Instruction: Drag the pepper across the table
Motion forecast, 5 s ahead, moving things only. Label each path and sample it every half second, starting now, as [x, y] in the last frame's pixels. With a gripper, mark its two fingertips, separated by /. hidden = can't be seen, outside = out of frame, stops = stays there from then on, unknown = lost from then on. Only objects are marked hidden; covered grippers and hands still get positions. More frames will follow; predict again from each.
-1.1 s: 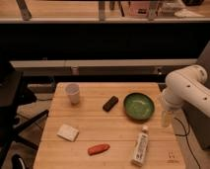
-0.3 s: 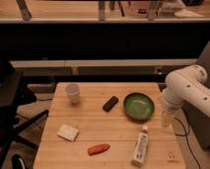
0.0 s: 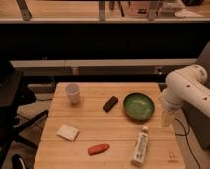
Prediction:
robot's right gripper: [164, 122]/[158, 98] [164, 122]/[158, 98] [163, 123]/[157, 99] [151, 128]/[144, 103] [143, 134]/[134, 109] [134, 141]/[124, 116] [127, 146]/[117, 121] [122, 149]/[110, 124] [120, 151]/[108, 127] [118, 154]/[106, 130] [117, 157]/[104, 133]

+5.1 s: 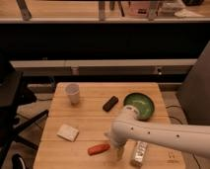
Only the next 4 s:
red pepper: [98, 149] [98, 149] [98, 149] [98, 150] [99, 150] [101, 150] [105, 146] [109, 143] [112, 141]
robot's right gripper: [117, 157]/[104, 134] [115, 158]/[102, 135] [114, 159]/[101, 137] [112, 157]/[102, 140] [108, 151]/[106, 147] [110, 145]/[109, 144] [114, 142]/[113, 140] [119, 139]/[118, 137] [122, 137]/[121, 135]

